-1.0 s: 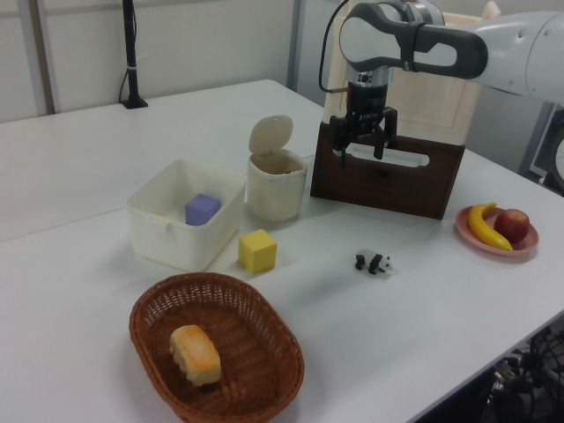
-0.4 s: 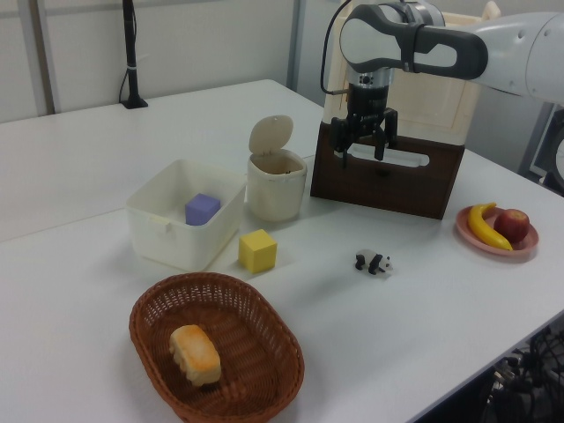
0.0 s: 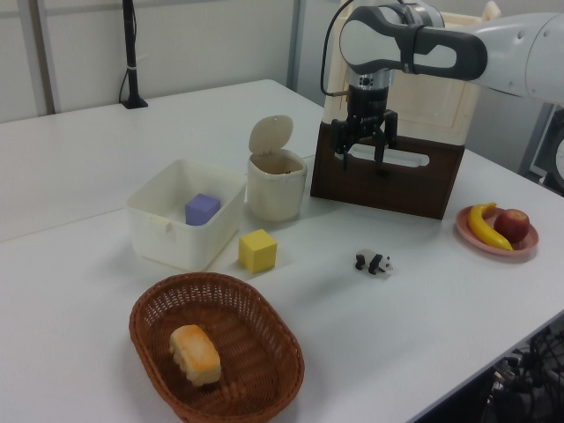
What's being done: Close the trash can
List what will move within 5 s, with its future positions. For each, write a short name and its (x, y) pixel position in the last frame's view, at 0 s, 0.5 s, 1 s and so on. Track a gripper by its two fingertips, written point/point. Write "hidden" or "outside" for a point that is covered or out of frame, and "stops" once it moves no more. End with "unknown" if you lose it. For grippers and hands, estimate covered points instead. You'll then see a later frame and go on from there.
gripper: (377, 161)/(343, 169) (369, 164)/(341, 170) (334, 138)/(321, 140) (290, 120)/(289, 120) (277, 100)/(276, 100) (275, 122)/(274, 122) (276, 107)/(276, 107) (276, 109)/(276, 109) (274, 109)/(273, 109) (274, 99)/(273, 99) (269, 107)/(269, 107)

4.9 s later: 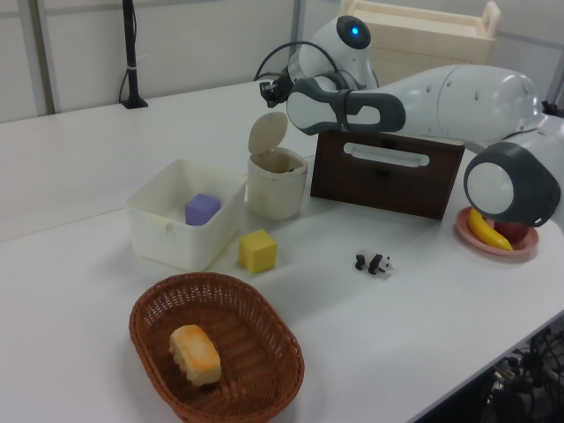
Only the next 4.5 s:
small cream trash can with hinged lid: (276, 172) (276, 175) (277, 182) stops
gripper: (270, 104)/(269, 104) (274, 123)/(274, 123) (283, 137)/(283, 137) (284, 166)/(284, 166) (282, 162)/(281, 162) (286, 152)/(285, 153) (286, 162)/(286, 162) (281, 162)/(281, 162) (282, 163)/(282, 163) (313, 163)/(300, 164)

